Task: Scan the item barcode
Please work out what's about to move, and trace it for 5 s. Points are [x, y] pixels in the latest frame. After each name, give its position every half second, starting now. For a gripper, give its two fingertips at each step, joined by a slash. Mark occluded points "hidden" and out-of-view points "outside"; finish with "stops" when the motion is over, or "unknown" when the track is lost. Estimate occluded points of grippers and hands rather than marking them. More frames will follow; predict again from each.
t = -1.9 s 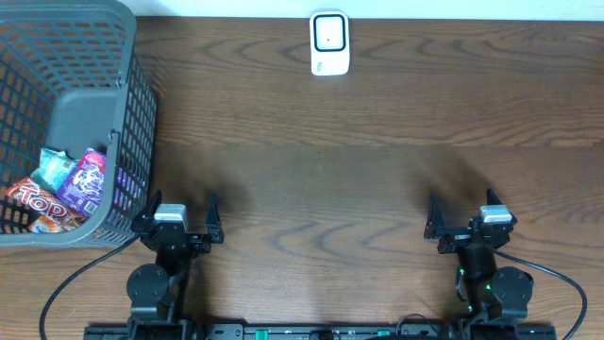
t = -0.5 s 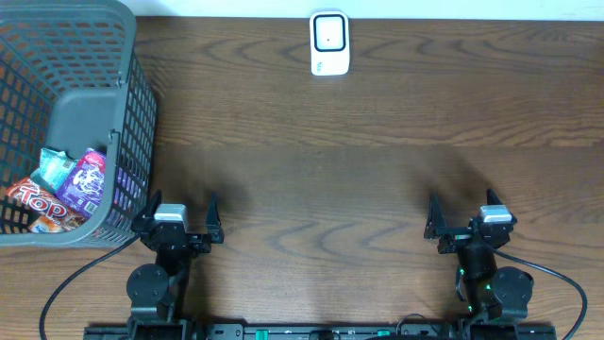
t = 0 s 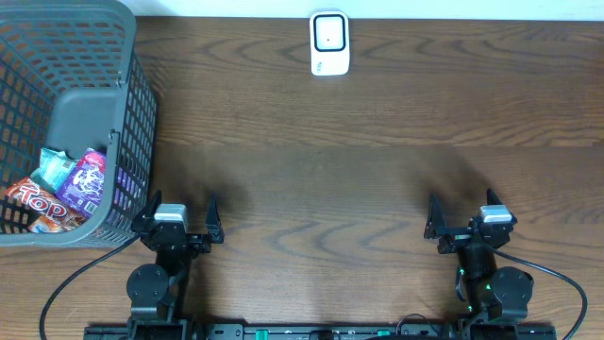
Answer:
left gripper: [158, 192]/[213, 194] [185, 197]/[237, 228] [192, 183]/[245, 230] [118, 85]/[189, 107] [55, 17]/[130, 23] [36, 64]/[64, 102] [61, 97]/[87, 124] [77, 153]/[99, 150] [80, 182]/[100, 164] [82, 185]/[101, 166] [83, 186]/[101, 170]

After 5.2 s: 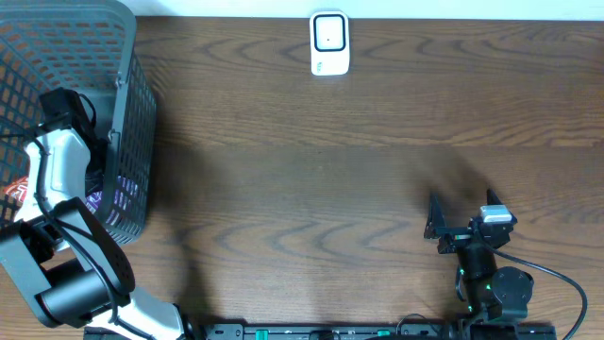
purple and red packet: [96, 188] [70, 140] [111, 114] [170, 126] [230, 146] [230, 146] [230, 146] [279, 132] [332, 122] [343, 119] [343, 119]
left gripper: [83, 186]/[100, 172] [66, 135]/[81, 123] [92, 110]/[108, 98] [150, 87]/[161, 96] [213, 64]/[218, 98] [227, 106]/[240, 125] [241, 148]/[262, 152] [287, 147]/[309, 147] [341, 144]/[361, 142] [300, 113]/[322, 112] [107, 58]/[133, 69]

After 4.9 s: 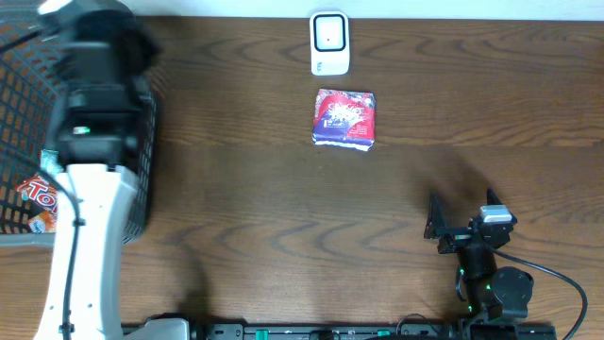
red Top snack bar: [53, 203] [53, 203] [53, 203] [56, 202] [57, 170] [59, 36] [288, 53] [352, 115] [380, 140] [386, 145] [386, 145]
left gripper: [127, 42]/[154, 55] [26, 121]/[49, 127] [55, 187]/[74, 170] [60, 199]/[85, 179] [56, 171]/[75, 160] [45, 26]/[62, 42] [296, 45]/[288, 85] [359, 94]/[360, 125] [387, 109]/[384, 139] [329, 53]/[327, 86] [150, 89]/[162, 92]

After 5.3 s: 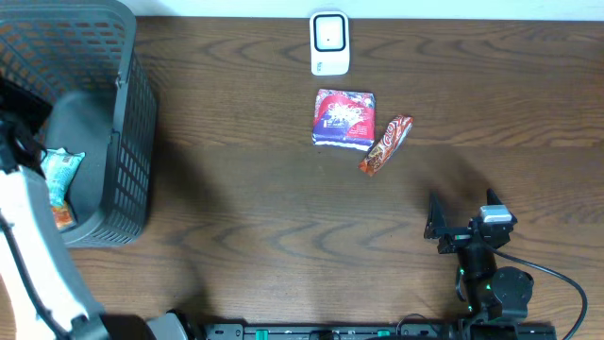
light teal packet: [54, 177] [54, 177] hidden hidden hidden [92, 97] [162, 44] [304, 111] [338, 144] [345, 168] [348, 178]
left gripper: [28, 127]/[50, 107] [49, 161]/[69, 144] [55, 168]/[76, 153] [62, 175]/[84, 161] [73, 161]/[94, 147] [89, 98]/[111, 90] [163, 49]/[179, 56] [315, 96]/[316, 119] [323, 89]/[322, 117] [294, 67]/[295, 98] [150, 50]/[164, 82]

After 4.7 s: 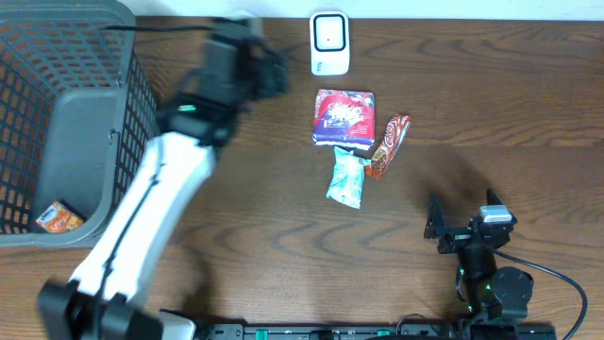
small orange packet: [59, 219] hidden hidden hidden hidden hidden hidden [186, 45] [222, 76] [268, 114] [314, 153]
left gripper: [283, 59]/[284, 91] [102, 62]/[120, 89] [82, 134]/[100, 137] [66, 196]/[85, 179] [67, 211]/[88, 198] [94, 182]/[112, 177] [137, 124]/[150, 129] [180, 66]/[189, 81] [217, 68]/[223, 90] [253, 85]/[256, 114] [288, 102]/[289, 137]

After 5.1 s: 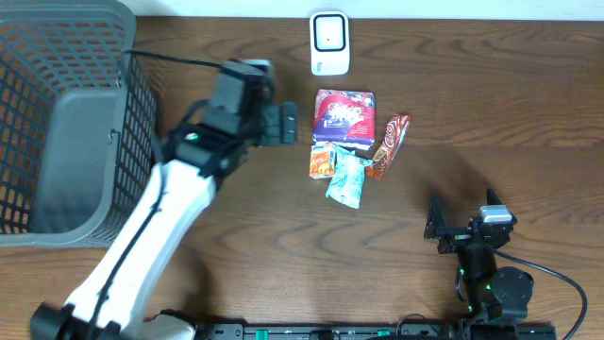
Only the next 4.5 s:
left gripper: [295, 106]/[295, 142] [273, 117]/[274, 154] stops
right gripper: [433, 195]/[490, 189] [433, 195]/[490, 189] [433, 195]/[490, 189] [414, 204]/[458, 192] [409, 211]/[438, 191] [414, 183]/[445, 170] [406, 161]/[430, 156] [392, 160]/[402, 153] [381, 161]/[395, 142] [391, 130]/[399, 104]

